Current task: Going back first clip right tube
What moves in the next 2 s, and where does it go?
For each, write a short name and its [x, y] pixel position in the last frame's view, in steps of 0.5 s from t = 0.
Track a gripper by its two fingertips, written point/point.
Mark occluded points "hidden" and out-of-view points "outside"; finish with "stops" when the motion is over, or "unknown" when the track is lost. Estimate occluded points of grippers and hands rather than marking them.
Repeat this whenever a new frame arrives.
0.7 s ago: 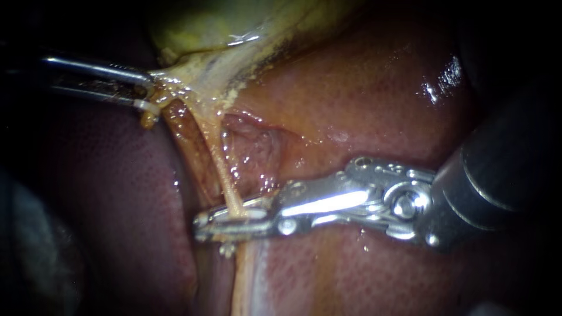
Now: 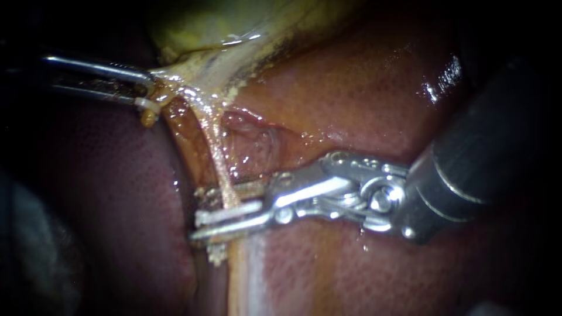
left gripper: [158, 81]/[155, 108] [158, 81]/[155, 109] [158, 81]/[155, 109] [163, 84]/[159, 111] [170, 87]/[166, 113]
right gripper: [196, 194]/[191, 236] [222, 150]/[215, 198] [280, 156]/[275, 214] [333, 155]/[332, 216] [338, 154]/[339, 216]

